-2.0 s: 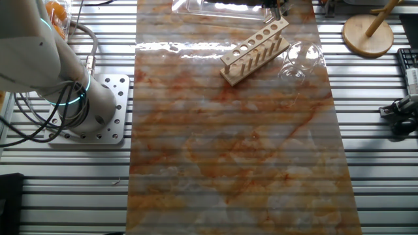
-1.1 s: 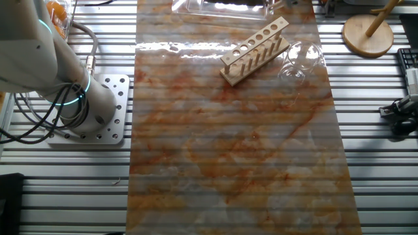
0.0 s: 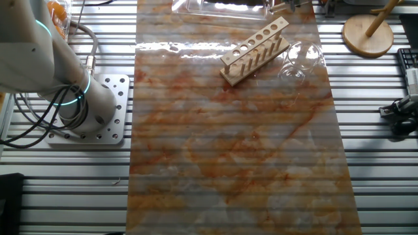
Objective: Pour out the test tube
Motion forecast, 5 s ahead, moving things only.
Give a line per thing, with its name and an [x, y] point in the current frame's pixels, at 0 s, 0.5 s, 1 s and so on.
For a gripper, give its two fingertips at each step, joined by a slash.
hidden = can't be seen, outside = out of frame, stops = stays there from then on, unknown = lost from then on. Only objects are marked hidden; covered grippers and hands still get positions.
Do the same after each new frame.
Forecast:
clear glass test tube: [289, 6] [290, 5] [290, 4] [291, 5] [296, 6] [301, 9] [303, 12] [303, 14] [303, 16] [303, 18] [303, 20]
gripper: [293, 10]/[297, 8] [292, 10]/[296, 7] [292, 9]/[296, 7] [292, 11]/[296, 9] [300, 14]/[303, 12] [303, 18]/[306, 15] [303, 20]/[307, 17] [304, 22]/[307, 19] [303, 23]/[307, 21] [303, 26]/[307, 23] [303, 28]/[307, 25]

